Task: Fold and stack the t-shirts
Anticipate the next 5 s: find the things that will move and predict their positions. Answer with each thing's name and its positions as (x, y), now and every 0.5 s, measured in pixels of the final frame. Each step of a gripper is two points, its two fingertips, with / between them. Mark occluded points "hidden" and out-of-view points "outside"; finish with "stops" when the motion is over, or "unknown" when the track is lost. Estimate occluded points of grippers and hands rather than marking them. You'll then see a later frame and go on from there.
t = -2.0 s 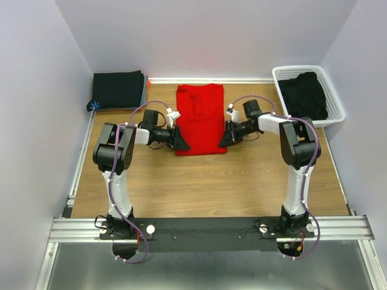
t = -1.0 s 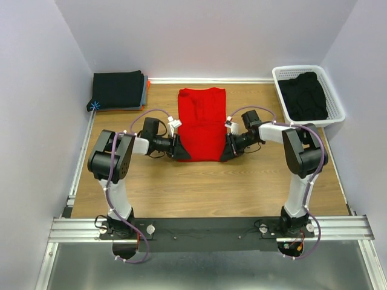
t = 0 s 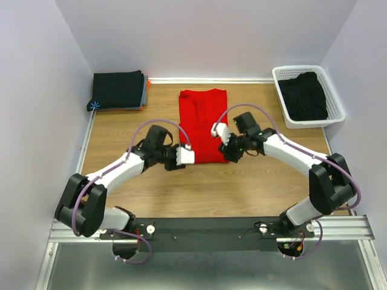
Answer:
red t-shirt: (204, 127) (204, 127) (204, 126) (203, 119) (205, 128) (207, 156) (206, 153) (204, 151) (203, 149) stops
robot's left gripper: (184, 155)/(184, 167) (185, 160)/(184, 170) (184, 162)/(184, 163) (189, 136)/(189, 136) (185, 141)/(185, 141) (183, 141)/(183, 141) (184, 131)/(184, 131) (181, 132)/(181, 132) (179, 129)/(179, 129) (168, 116)/(173, 124) (188, 128)/(191, 130)
robot's right gripper: (225, 159)/(228, 150) (225, 164)/(227, 155) (226, 157)/(226, 157) (224, 142)/(224, 142) (232, 143)/(232, 143) (233, 143)/(233, 143) (228, 134)/(228, 134) (223, 135)/(223, 135) (221, 128)/(221, 128) (222, 126)/(231, 118) (208, 130)/(210, 130)

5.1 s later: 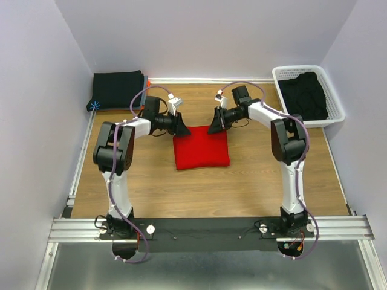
red t-shirt: (201, 147) (205, 142) (206, 142) (206, 142) (206, 142) (206, 142) (206, 142) (206, 142) (208, 140) (209, 138) (210, 137)
robot's left gripper: (189, 131)/(191, 133) (184, 127)/(187, 127) (200, 155)/(204, 159) (198, 158)/(202, 158) (191, 151)/(195, 153) (190, 147)/(196, 145) (188, 134)/(194, 134) (194, 127)/(200, 125) (186, 115)/(194, 114) (116, 67)/(141, 71) (125, 109)/(146, 114)
robot's right gripper: (208, 132)/(209, 133) (211, 125)/(215, 127) (209, 142)/(215, 148) (210, 150)/(215, 159) (210, 141)/(214, 148) (198, 146)/(204, 154) (200, 133)/(205, 139) (212, 120)/(216, 128) (216, 112)/(221, 119) (193, 118)/(203, 108) (183, 165)/(188, 154)

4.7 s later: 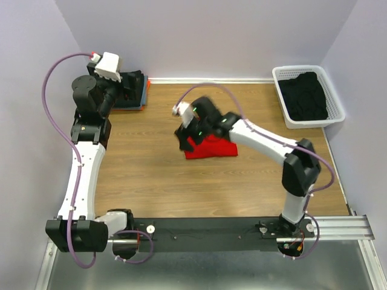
robot's left gripper: (114, 74)/(139, 79) (128, 112)/(148, 117) (138, 130)/(155, 131) (148, 143)/(162, 139) (160, 146)/(173, 140) (159, 146)/(171, 139) (159, 147)/(171, 139) (170, 143)/(180, 135) (182, 141)/(191, 132) (187, 135)/(194, 127) (191, 130)/(194, 127)
robot's right gripper: (181, 147)/(190, 134) (185, 165)/(190, 155) (189, 160)/(190, 159) (190, 153)/(190, 153) (188, 150)/(188, 150) (185, 158)/(189, 150) (187, 154)/(187, 154) (188, 143)/(188, 143) (186, 143)/(186, 143) (183, 139)/(183, 139) (182, 140)/(182, 140)

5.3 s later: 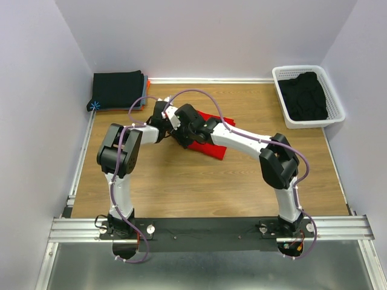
red t-shirt: (206, 133) (182, 108) (161, 89) (148, 85) (141, 81) (138, 78) (130, 80) (125, 82) (120, 86) stops
robot's left gripper: (190, 125)/(191, 124) (175, 94)/(176, 94) (145, 72)/(146, 72) (138, 68)/(138, 68) (134, 61)/(135, 62) (130, 60)/(131, 61) (116, 63)/(116, 64) (107, 70)/(108, 70) (101, 72)/(104, 74) (80, 54)/(101, 61) (134, 57)/(155, 68)
robot's right gripper: (179, 143)/(185, 135) (205, 124)/(221, 111) (215, 130)/(232, 118) (215, 130)/(232, 118) (215, 130)/(232, 118) (215, 131)/(232, 118) (215, 131)/(232, 118) (215, 133)/(231, 121) (214, 134)/(230, 121) (223, 125)/(240, 114) (247, 112)/(267, 105)

